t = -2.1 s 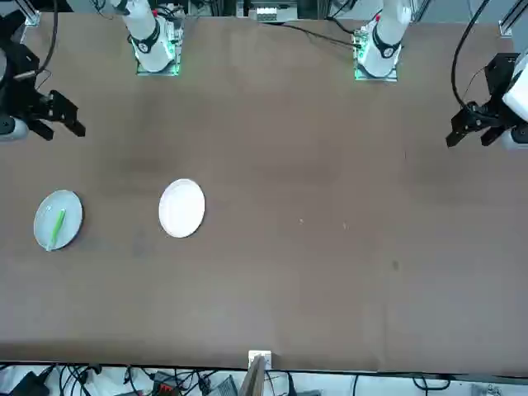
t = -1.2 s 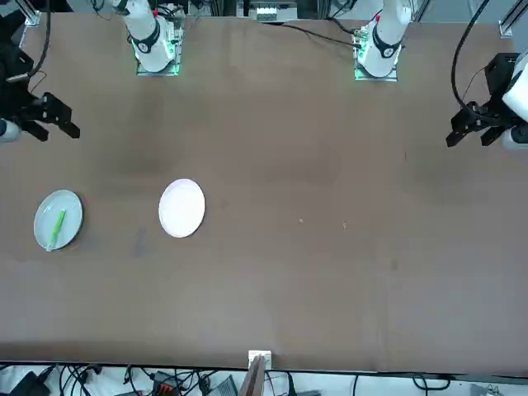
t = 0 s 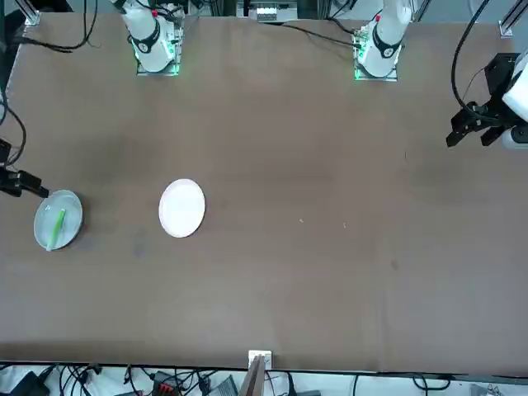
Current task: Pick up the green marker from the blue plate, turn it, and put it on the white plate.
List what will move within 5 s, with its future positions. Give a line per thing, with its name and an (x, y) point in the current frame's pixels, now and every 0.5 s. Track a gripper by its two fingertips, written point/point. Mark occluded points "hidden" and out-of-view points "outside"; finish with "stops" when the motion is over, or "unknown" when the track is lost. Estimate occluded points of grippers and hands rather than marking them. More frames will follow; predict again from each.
left gripper: (46, 196)/(18, 196) (51, 204)/(24, 203) (56, 212)/(31, 210) (61, 217)/(36, 215) (63, 219)/(39, 218) (63, 223)/(40, 222) (63, 230)/(42, 229) (64, 233)/(44, 231) (63, 233)/(47, 232) (62, 233)/(50, 231) (59, 232)/(51, 231)

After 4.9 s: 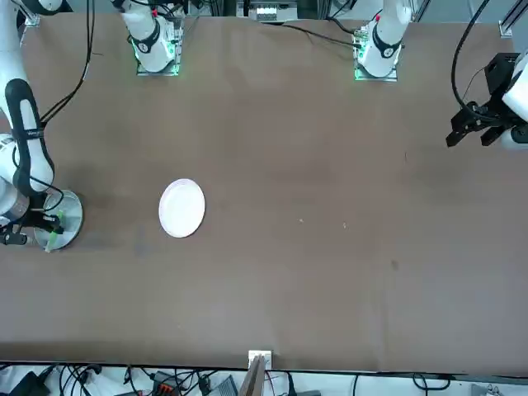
green marker: (54, 231) (47, 230) (48, 222) (87, 221) (118, 219) (148, 217) (165, 214) (176, 211) (181, 209) stops
left gripper: (61, 233)/(53, 231) (54, 231)/(46, 229) (56, 224)/(48, 222) (95, 225)/(86, 224) (119, 229)/(113, 227) (144, 233)/(140, 230) (159, 232)/(156, 230) (168, 230)/(166, 227) (172, 229)/(171, 225) (174, 228)/(174, 224) (176, 227)/(175, 224)

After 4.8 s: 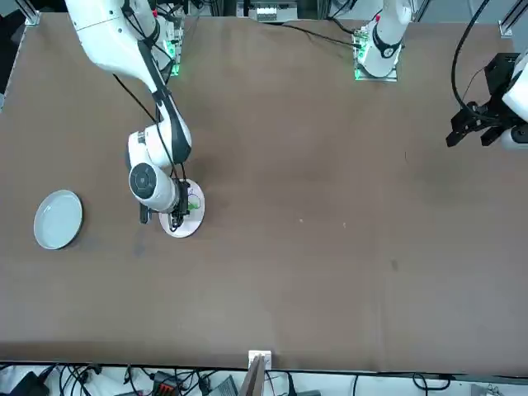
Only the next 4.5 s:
left gripper: (175, 228)/(174, 224) (177, 227)/(177, 224) (179, 229)/(178, 218) (173, 230)/(168, 216) (151, 231)/(134, 217) (118, 223)/(93, 210) (83, 207)/(55, 199) (63, 184)/(31, 177) (61, 154)/(27, 149) (62, 141)/(28, 137)

